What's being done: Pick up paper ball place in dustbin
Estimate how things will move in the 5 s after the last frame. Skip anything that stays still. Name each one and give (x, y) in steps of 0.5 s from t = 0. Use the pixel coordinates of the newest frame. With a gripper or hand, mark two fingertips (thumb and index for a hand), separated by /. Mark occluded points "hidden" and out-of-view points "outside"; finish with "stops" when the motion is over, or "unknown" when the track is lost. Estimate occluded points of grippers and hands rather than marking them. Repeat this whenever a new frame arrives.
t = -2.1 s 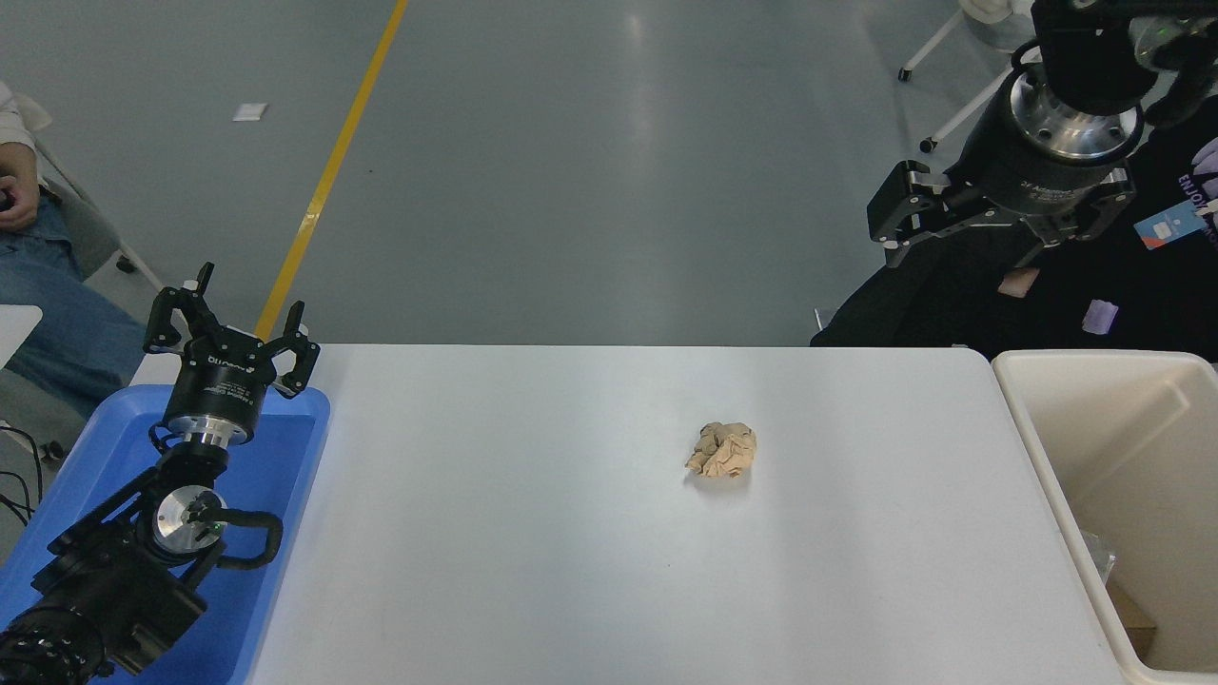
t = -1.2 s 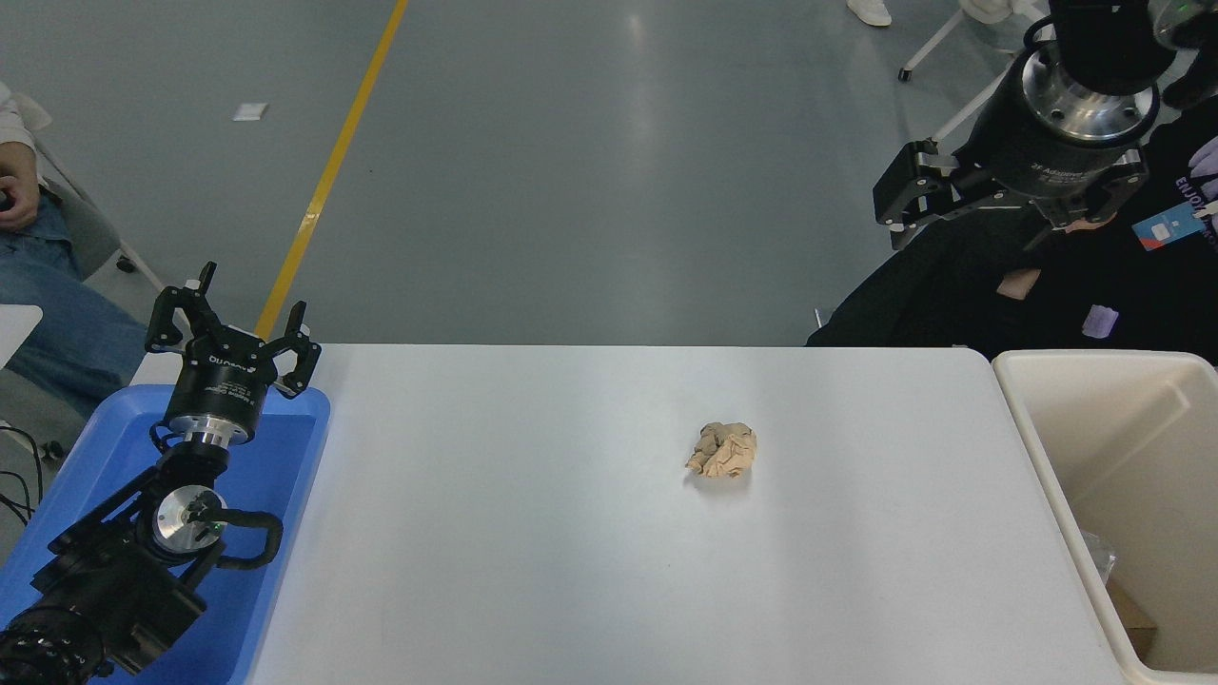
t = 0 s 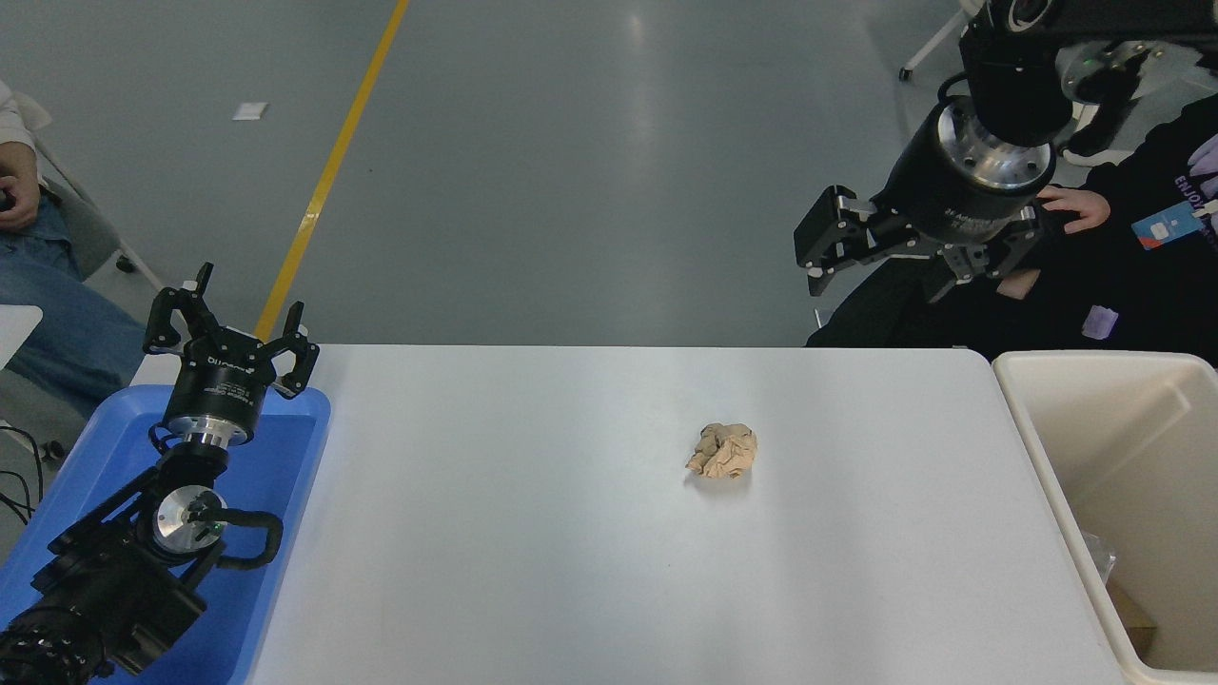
crumpled brown paper ball: (723, 451) (723, 451) (723, 451) (723, 451) (723, 451) (723, 451) (722, 451) (716, 450) (707, 446) (730, 438) (793, 400)
robot's right gripper: (822, 290)/(929, 297) (775, 342)/(866, 351) (734, 417)/(814, 423) (752, 393)/(824, 410) (728, 415)/(793, 445) (708, 429)/(763, 464) (711, 426)/(759, 460) (732, 453)/(732, 453) (731, 455)/(731, 455) (750, 442)/(750, 442) (823, 403)/(823, 403)

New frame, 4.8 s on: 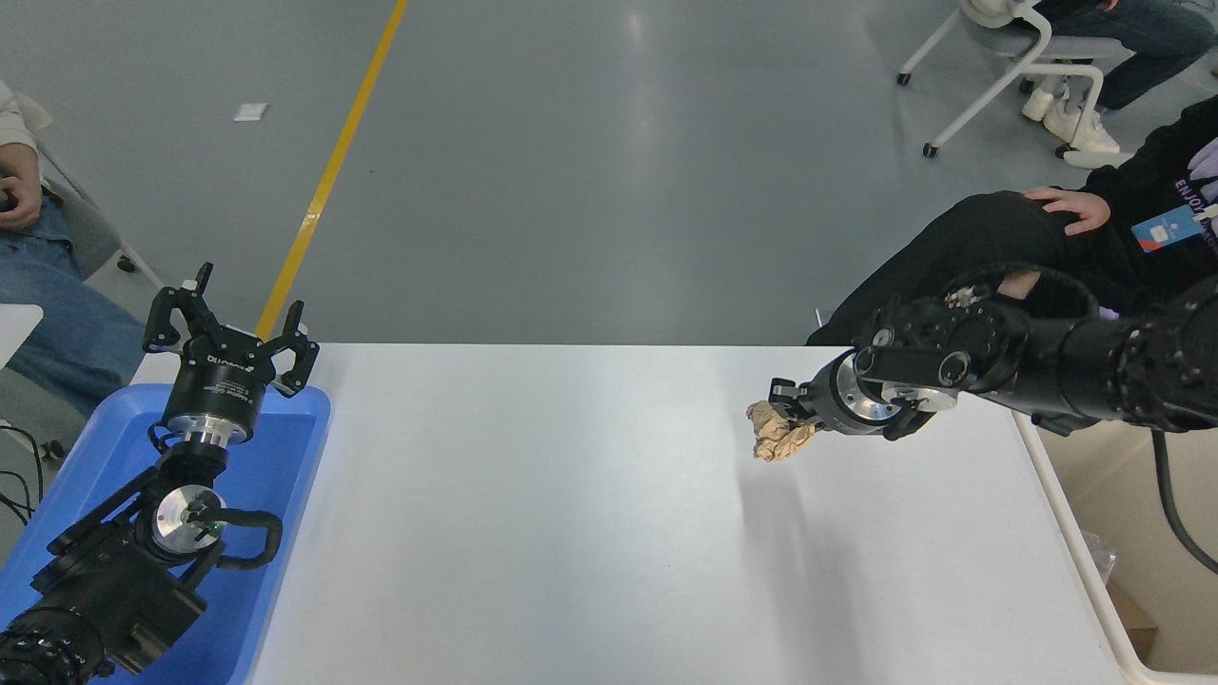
crumpled brown paper ball: (780, 430) (814, 349) (1021, 264) (1186, 277) (1205, 408) (1206, 483) (1194, 478) (1195, 470) hidden hidden hidden
human hand on the left: (4, 181)/(2, 217) (4, 181)/(2, 217) (4, 183)/(2, 219) (4, 181)/(2, 217) (4, 182)/(2, 218) (5, 180)/(2, 213) (4, 179)/(6, 204) (4, 180)/(15, 201) (7, 181)/(21, 201) (6, 182)/(19, 197) (4, 156)/(17, 167)
robot's right gripper: (810, 423)/(810, 423) (847, 327)/(847, 327) (969, 169)/(969, 169) outside outside outside outside (1204, 454)/outside (1190, 442)/outside (1141, 431)/(1216, 491) (1026, 410)/(1116, 447)

